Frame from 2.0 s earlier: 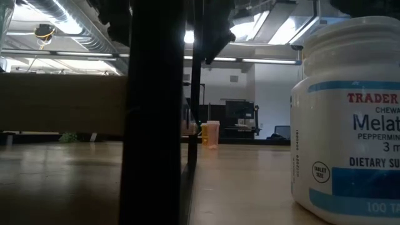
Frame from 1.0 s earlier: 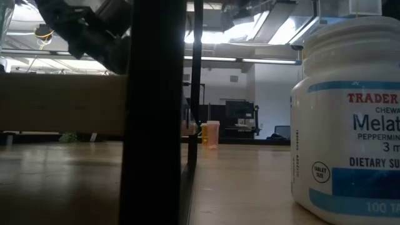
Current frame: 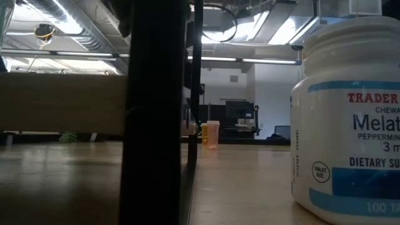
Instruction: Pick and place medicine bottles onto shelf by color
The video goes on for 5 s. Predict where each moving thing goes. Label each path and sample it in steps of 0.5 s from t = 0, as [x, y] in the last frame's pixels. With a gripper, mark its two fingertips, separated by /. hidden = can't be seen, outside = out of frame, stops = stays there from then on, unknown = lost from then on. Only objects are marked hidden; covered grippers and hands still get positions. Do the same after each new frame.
robot's left gripper: [204, 95]/[201, 92] [202, 94]/[201, 89] [207, 110]/[205, 106] [207, 113]/[205, 110] [211, 113]/[210, 111] [216, 116]/[218, 115] [215, 123]/[217, 122] [216, 124]/[217, 124] [215, 129]/[217, 128] stops

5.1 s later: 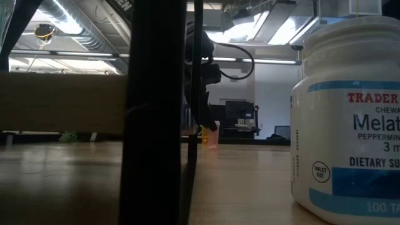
pink pill bottle: [213, 135] [213, 135] [195, 109] [161, 62] [111, 17] [40, 4] hidden hidden hidden hidden hidden
robot's left gripper: [215, 130]/[216, 130] [215, 130]/[215, 129] [200, 104]/[200, 102] [163, 58]/[165, 53] [120, 22]/[121, 13] outside [2, 24]/outside outside outside outside outside

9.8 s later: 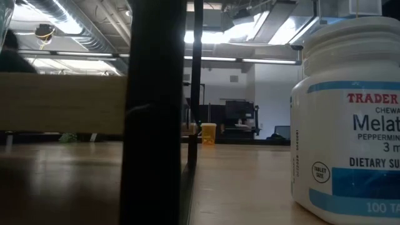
robot's left gripper: outside outside outside outside [109, 4]/outside [130, 25]/[132, 16] [132, 27]/[135, 20] [132, 29]/[136, 22] [137, 27]/[140, 19] stops
robot's right gripper: outside outside outside outside outside outside outside [327, 19]/[334, 27] [386, 85]/[397, 83] outside [397, 126]/outside

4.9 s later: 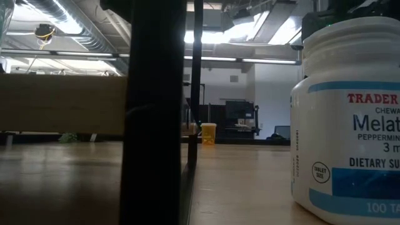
pale green pill bottle: hidden hidden hidden hidden hidden [241, 69] [220, 91] [208, 121] [206, 124] [206, 124] [209, 129]
robot's left gripper: [137, 26]/[141, 18] [137, 26]/[141, 18] [137, 26]/[141, 18] [137, 26]/[141, 18] [137, 26]/[141, 18] [136, 27]/[139, 19] [134, 24]/[135, 14] [128, 16]/[129, 5] [125, 10]/outside stops
robot's right gripper: outside [387, 127]/[397, 125] [398, 137]/outside [396, 136]/outside [330, 92]/[335, 95] [264, 64]/[268, 68] [217, 80]/[219, 83] [210, 117]/[212, 118] [207, 119]/[209, 120] [207, 119]/[210, 120] [217, 130]/[219, 130]

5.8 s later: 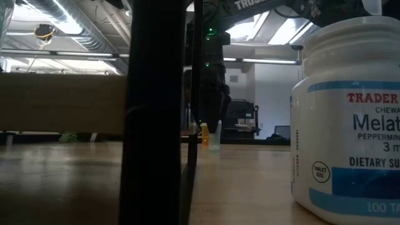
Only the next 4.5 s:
robot's left gripper: [125, 10]/outside [125, 11]/outside [124, 12]/outside [137, 35]/[136, 26] [172, 61]/[171, 54] [205, 89]/[204, 85] [216, 109]/[216, 106] [216, 110]/[216, 108] [219, 112]/[219, 110] [219, 121]/[220, 120]
robot's right gripper: [214, 132]/[218, 134] [213, 122]/[218, 124] [211, 79]/[215, 84] [231, 12]/[234, 19] outside outside stops

